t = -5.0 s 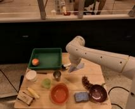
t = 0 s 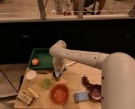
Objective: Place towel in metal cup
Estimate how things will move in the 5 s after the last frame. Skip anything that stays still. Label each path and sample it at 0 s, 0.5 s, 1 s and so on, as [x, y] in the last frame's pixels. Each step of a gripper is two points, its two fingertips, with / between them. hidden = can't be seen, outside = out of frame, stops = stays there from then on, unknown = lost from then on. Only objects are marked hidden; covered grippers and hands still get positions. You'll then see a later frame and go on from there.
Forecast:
light blue towel: [59, 70] [59, 70] [58, 70] [58, 70] [58, 70] [58, 70] [58, 70] [57, 72] [57, 73] stops
robot's right gripper: [59, 70]/[58, 70] [59, 70]/[58, 70] [59, 70]/[58, 70] [59, 69]/[58, 70] [59, 70]/[58, 70] [58, 70]/[58, 70] [58, 70]/[57, 70] [58, 72]/[57, 72] [61, 72]/[53, 73] [64, 72]/[50, 73] [64, 72]/[50, 73]

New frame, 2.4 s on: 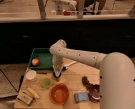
light blue towel: [58, 70] [58, 70] [57, 71] [57, 73] stops
robot's right gripper: [58, 70]/[58, 70] [58, 70]/[57, 70] [58, 71]/[57, 71] [61, 72]/[53, 73] [64, 72]/[50, 73] stops

